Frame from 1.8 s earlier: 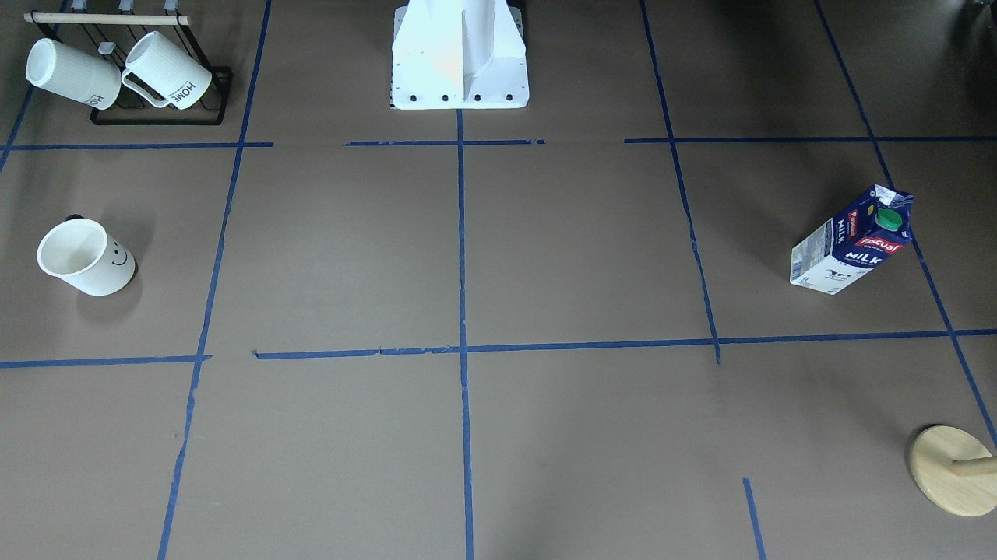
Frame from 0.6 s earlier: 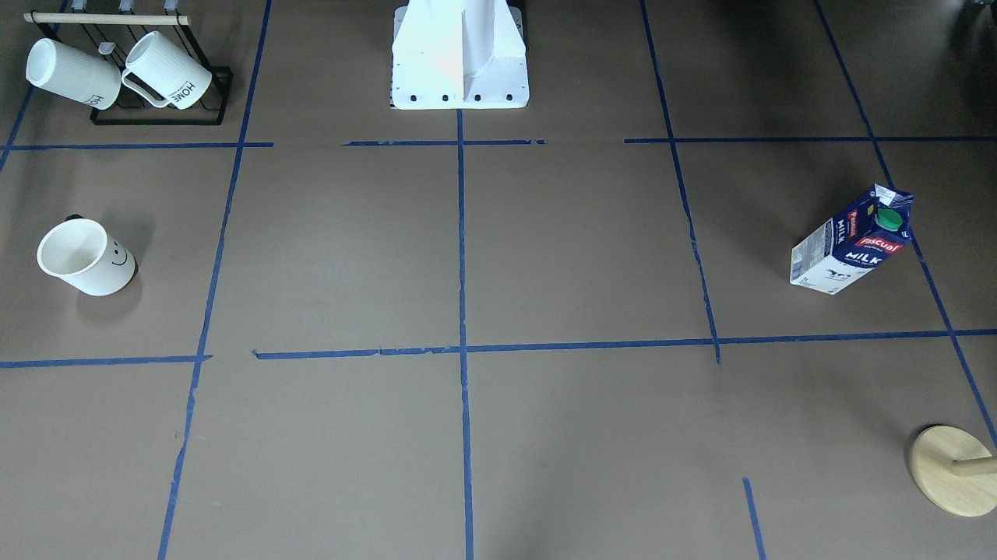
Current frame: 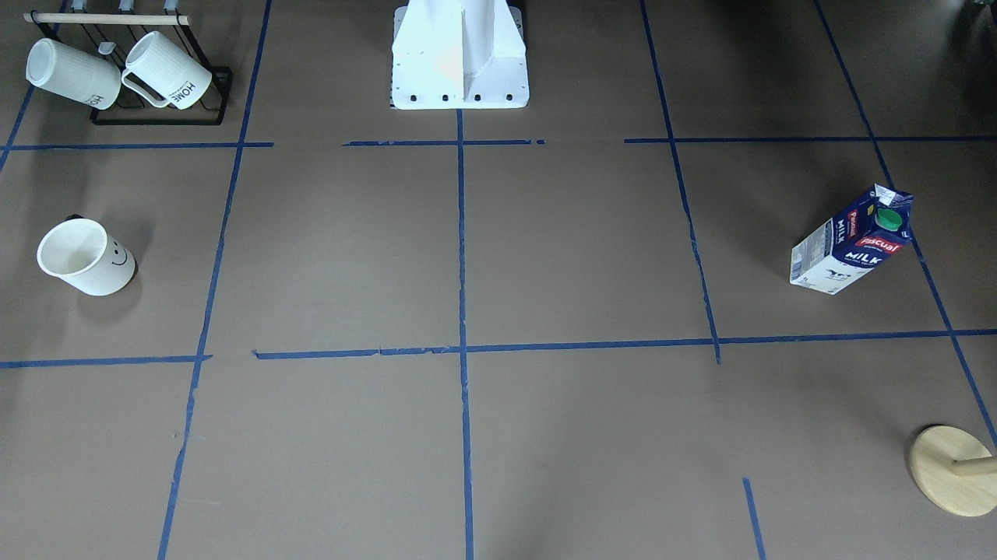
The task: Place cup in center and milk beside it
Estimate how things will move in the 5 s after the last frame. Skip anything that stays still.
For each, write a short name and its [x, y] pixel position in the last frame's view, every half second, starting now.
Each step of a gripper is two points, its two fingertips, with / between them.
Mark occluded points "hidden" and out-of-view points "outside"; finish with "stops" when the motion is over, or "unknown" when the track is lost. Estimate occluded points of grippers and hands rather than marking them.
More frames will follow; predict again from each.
white cup with black handle: [87, 257] [87, 257] [87, 257] [87, 257] [174, 258] [309, 260] [429, 263] [433, 279] [435, 288] stops
robot's left gripper: outside outside outside outside outside outside outside outside outside [968, 210]/[908, 194] [924, 220]/[865, 205]
robot's right gripper: outside [54, 221]/outside [77, 239]/[19, 241] [76, 257]/[35, 258] [103, 247]/[99, 247] [310, 226]/[307, 226] [406, 264]/[402, 264] [418, 283]/[408, 282] [419, 267]/[370, 268] [305, 241]/[246, 248] [282, 241]/[222, 248]

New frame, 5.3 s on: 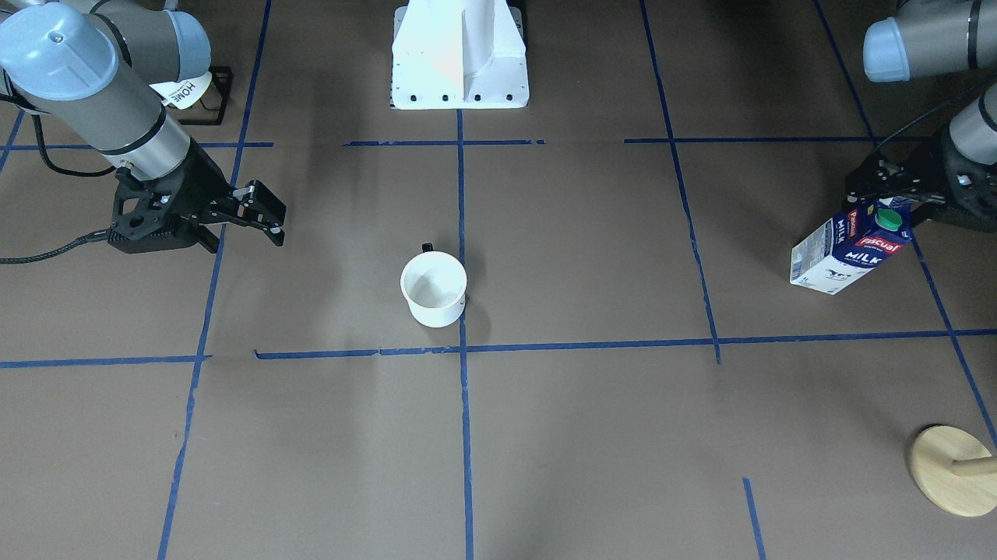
blue and white milk carton: [851, 243] [779, 244] [707, 246] [639, 249] [586, 259] [533, 270] [486, 278] stops
robot's left gripper: [905, 224]/[846, 211] [896, 231]/[839, 219] [846, 234]/[818, 229] [625, 234]/[597, 234] [502, 267]/[474, 270] [488, 263]/[459, 266] [499, 265]/[460, 270] [519, 236]/[448, 240] [653, 211]/[580, 205] [906, 213]/[831, 200] outside
robot's right gripper: [280, 241]/[221, 248] [281, 241]/[222, 248] [273, 234]/[213, 240] [154, 203]/[90, 211] [115, 201]/[50, 211] [114, 201]/[49, 210] [113, 204]/[48, 212] [116, 203]/[51, 212] [53, 200]/outside outside outside

